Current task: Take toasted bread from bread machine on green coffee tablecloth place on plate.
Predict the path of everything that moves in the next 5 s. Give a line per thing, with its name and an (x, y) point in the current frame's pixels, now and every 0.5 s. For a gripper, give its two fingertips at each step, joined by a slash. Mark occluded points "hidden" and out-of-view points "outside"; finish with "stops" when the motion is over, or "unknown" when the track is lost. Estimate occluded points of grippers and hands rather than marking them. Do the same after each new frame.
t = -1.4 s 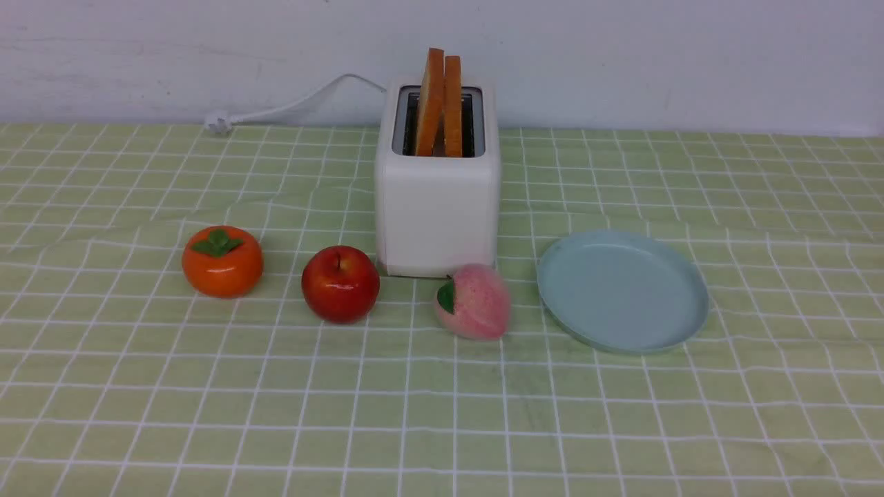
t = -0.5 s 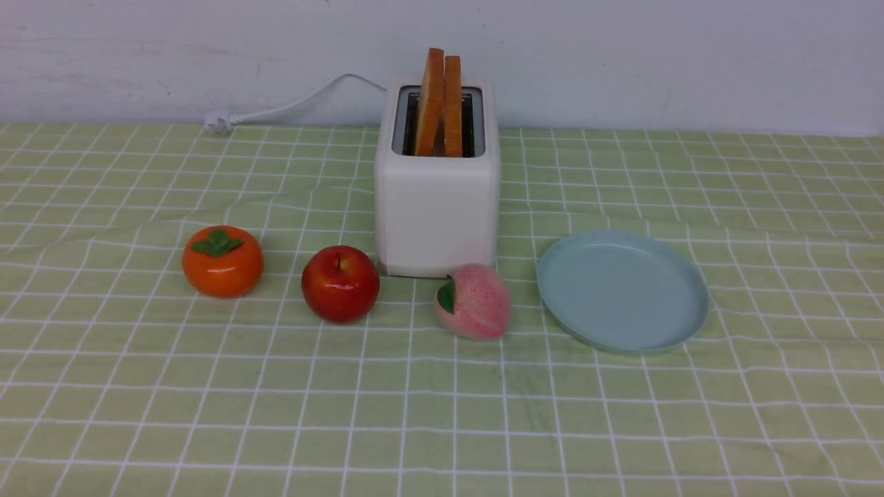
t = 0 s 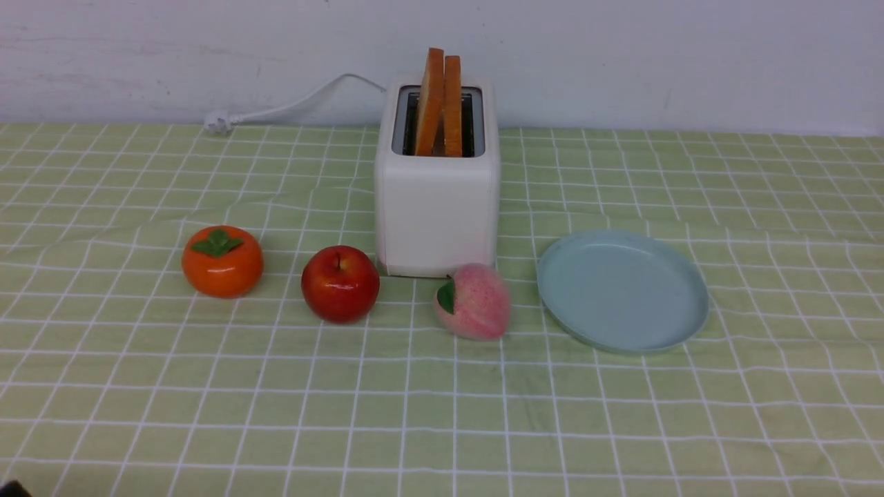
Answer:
robot's left gripper: outside outside (55, 380)/(55, 380) (188, 297)/(188, 297) (332, 194)/(332, 194) (378, 151)/(409, 153) (405, 135)/(441, 141) (413, 125)/(449, 132) (413, 134)/(449, 141) (414, 119)/(442, 127) (419, 106)/(446, 112)
robot's right gripper: outside outside outside outside outside (855, 345)/(857, 344) (849, 330)/(851, 328) (848, 318)/(850, 316) (853, 308)/(856, 306) (861, 297)/(864, 295) (853, 304)/(858, 302)

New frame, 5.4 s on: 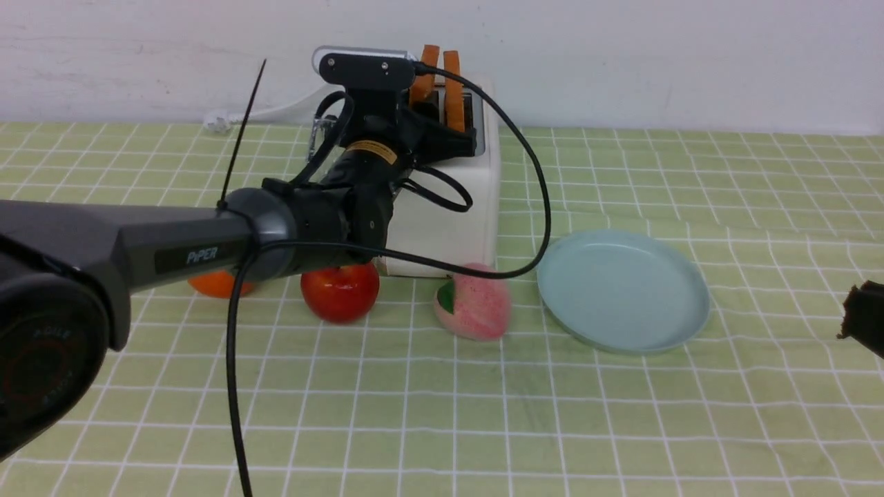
toast slice: (424, 106) (463, 97) (501, 88) (545, 96) (612, 174) (680, 253) (673, 267) (661, 277) (641, 282) (623, 289) (623, 289)
robot's left gripper: (416, 99)/(437, 101) (420, 92)/(431, 93) outside (574, 110)/(589, 113) (681, 213)/(695, 214) (674, 216)/(686, 217) (664, 241)/(676, 242) (641, 241)/(686, 248) (612, 174)/(669, 184) (642, 108)/(642, 108) (454, 112)/(454, 112)
robot's right gripper: (849, 309)/(855, 306) (849, 310)/(855, 306) (846, 316)/(847, 316) (856, 399)/(858, 397) outside outside outside outside outside outside (812, 383)/(815, 382)

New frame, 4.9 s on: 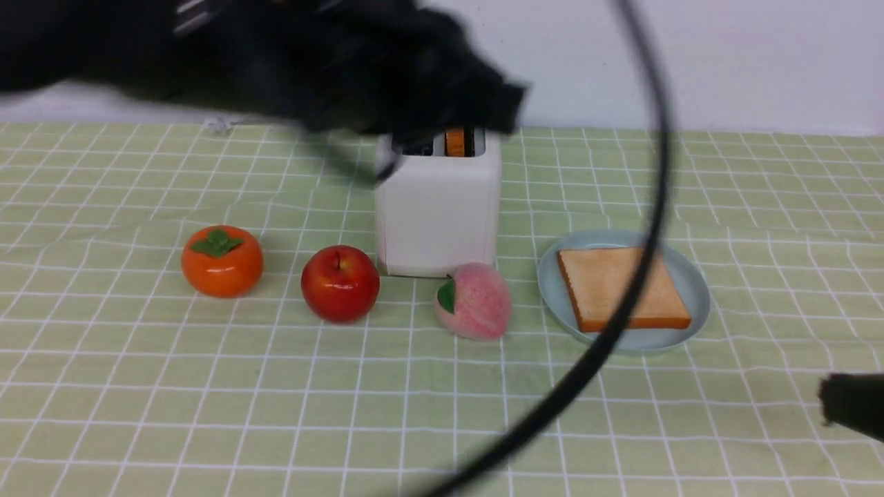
toast slice: (453, 113) (453, 113) (453, 113) (455, 112) (457, 109) (472, 18) (688, 151) (660, 219) (614, 261) (631, 276) (635, 286)
robot's left gripper: (483, 104)/(483, 104) (222, 318)/(222, 318) (182, 370)/(182, 370) (184, 375)/(184, 375) (184, 376)/(184, 376) (184, 376)/(184, 376) (184, 376)/(184, 376) (186, 381)/(186, 381) (186, 382)/(186, 382) (193, 407)/(195, 409) outside
robot's right gripper: (827, 397)/(830, 396) (636, 242)/(638, 241) (448, 93)/(487, 87) (426, 110)/(470, 100) (448, 100)/(458, 97) outside (732, 65)/(747, 62) (648, 203)/(659, 205) (632, 216)/(641, 220) (681, 217)/(726, 219) outside

